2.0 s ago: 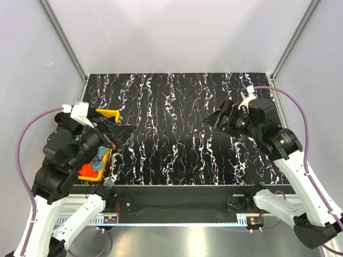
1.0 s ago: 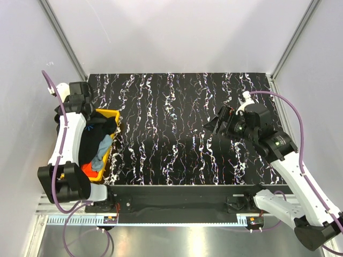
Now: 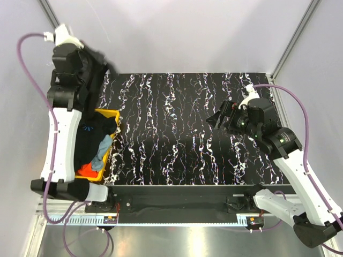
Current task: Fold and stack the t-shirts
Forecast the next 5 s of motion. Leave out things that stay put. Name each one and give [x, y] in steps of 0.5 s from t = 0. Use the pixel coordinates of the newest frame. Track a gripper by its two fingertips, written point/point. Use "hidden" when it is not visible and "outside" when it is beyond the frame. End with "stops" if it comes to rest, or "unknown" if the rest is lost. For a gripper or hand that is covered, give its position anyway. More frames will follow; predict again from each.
plain black t-shirt: [88, 88] [158, 117] [181, 128] [180, 130] [181, 130] [182, 131] [184, 131] [181, 134] [166, 143] [165, 136] [175, 121]
left gripper: [116, 72]/[114, 74] [138, 116]/[134, 120] [147, 139]/[140, 143] [148, 150]/[140, 154] [148, 153]/[140, 157] [144, 140]/[139, 143] [141, 127]/[137, 129] [135, 116]/[133, 118] [126, 110]/[124, 113] [139, 91]/[137, 93] [161, 76]/[156, 83]
right gripper: [206, 120]/[210, 124] [205, 125]/[211, 130] [210, 130]/[217, 137] [216, 134]/[223, 141] [221, 130]/[227, 138] [232, 125]/[237, 131] [243, 121]/[247, 125] [248, 119]/[251, 122] [238, 125]/[240, 128] [233, 128]/[235, 132] [236, 122]/[240, 128]

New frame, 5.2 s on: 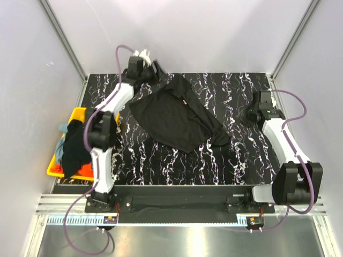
plain black t-shirt: [179, 116] [179, 116] [179, 116] [193, 118] [199, 119] [199, 119] [198, 119] [191, 117] [185, 116] stops
left gripper: [167, 74]/[160, 84] [169, 128]/[158, 130] [166, 135]/[156, 138] [161, 128]/[149, 131] [161, 121]/[148, 124] [175, 126]/[161, 128] [179, 129]/[165, 131] [166, 117]/[153, 119] [165, 114]/[157, 114] [165, 136]/[153, 138] [162, 135]/[152, 137]
right gripper: [237, 117]/[243, 124] [203, 127]/[217, 126] [209, 139]/[222, 136] [236, 124]/[244, 127] [249, 117]/[256, 124] [237, 121]/[248, 128] [230, 125]/[244, 129] [236, 125]/[249, 128] [221, 136]/[235, 138] [211, 145]/[225, 145] [212, 144]/[226, 145]

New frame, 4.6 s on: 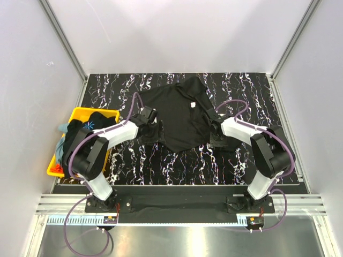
plain black t-shirt: [185, 116] [185, 116] [185, 117] [185, 118] [183, 116] [180, 115] [180, 115] [180, 111] [181, 106] [189, 115] [189, 127]
left gripper: [164, 141]/[152, 143] [162, 134]/[152, 136] [159, 125]/[149, 127] [156, 117]/[147, 119] [154, 106]/[145, 108] [153, 102]/[144, 105] [153, 103]/[144, 105] [152, 102]/[143, 105] [149, 101]/[143, 103] [146, 100]/[142, 102] [153, 102]/[148, 103]
right gripper: [210, 146]/[224, 146] [212, 143]/[226, 145] [227, 139]/[237, 142] [241, 132]/[249, 137] [240, 132]/[248, 140] [223, 148]/[231, 155] [223, 145]/[229, 152] [229, 133]/[234, 139] [237, 117]/[240, 121] [243, 114]/[245, 117] [240, 123]/[243, 126]

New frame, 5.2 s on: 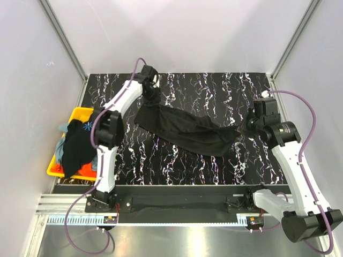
plain black t-shirt: [186, 130] [186, 130] [186, 130] [186, 130] [186, 130] [186, 130] [185, 129] [170, 119] [171, 124] [183, 102] [194, 95]
left gripper: [159, 103]/[153, 104] [156, 114]/[149, 114] [157, 115]/[148, 116] [158, 114]/[149, 117] [159, 115]/[150, 119] [158, 116]/[152, 119] [150, 103]/[146, 105] [119, 78]/[117, 80] [118, 87]/[116, 88] [121, 74]/[119, 77] [120, 90]/[118, 92]
right gripper: [237, 128]/[239, 131] [232, 125]/[235, 128] [231, 125]/[233, 128] [230, 125]/[233, 128] [230, 125]/[233, 128] [230, 125]/[233, 128] [228, 122]/[231, 125] [216, 118]/[218, 121] [214, 114]/[216, 116] [243, 68]/[245, 72] [255, 70]/[256, 74]

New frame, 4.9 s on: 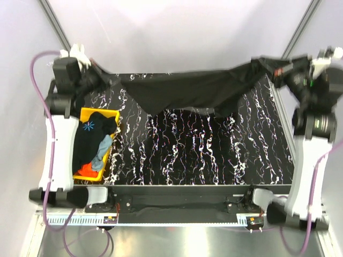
plain black t-shirt: [193, 91] [195, 101] [194, 101] [196, 73] [195, 116] [194, 130] [194, 130] [195, 128] stops
left gripper: [119, 81]/[117, 84] [129, 76]/[126, 78] [139, 43]/[136, 45] [127, 73]/[124, 75] [138, 130]/[135, 133] [140, 143]/[138, 146] [141, 140]/[139, 143] [141, 138]/[139, 141] [141, 136]/[139, 139] [142, 133]/[139, 136] [142, 131]/[136, 135]
right gripper: [255, 60]/[257, 64] [255, 67]/[257, 71] [257, 48]/[259, 52] [262, 67]/[263, 72] [248, 129]/[250, 132] [244, 146]/[247, 148] [245, 140]/[247, 143] [245, 133]/[247, 136] [243, 129]/[246, 132] [242, 126]/[245, 129] [241, 121]/[246, 127]

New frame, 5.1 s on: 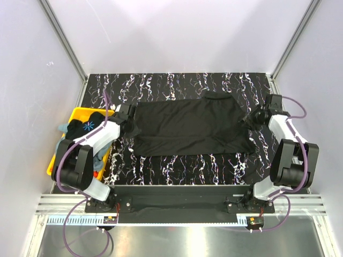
left gripper: [141, 131]/[136, 134] [152, 131]/[145, 133] [151, 144]/[140, 147] [151, 139]/[141, 143] [152, 128]/[147, 132] [151, 128]/[146, 132] [151, 128]/[146, 132] [150, 128]/[146, 132] [150, 129]/[146, 133] [150, 136]/[141, 139] [156, 132]/[144, 134]
right gripper: [241, 120]/[247, 126] [244, 128]/[251, 135] [244, 133]/[251, 141] [245, 128]/[252, 135] [242, 125]/[248, 132] [240, 124]/[247, 130] [238, 119]/[243, 124] [236, 114]/[239, 118] [228, 116]/[232, 118] [224, 113]/[228, 116] [225, 116]/[232, 123]

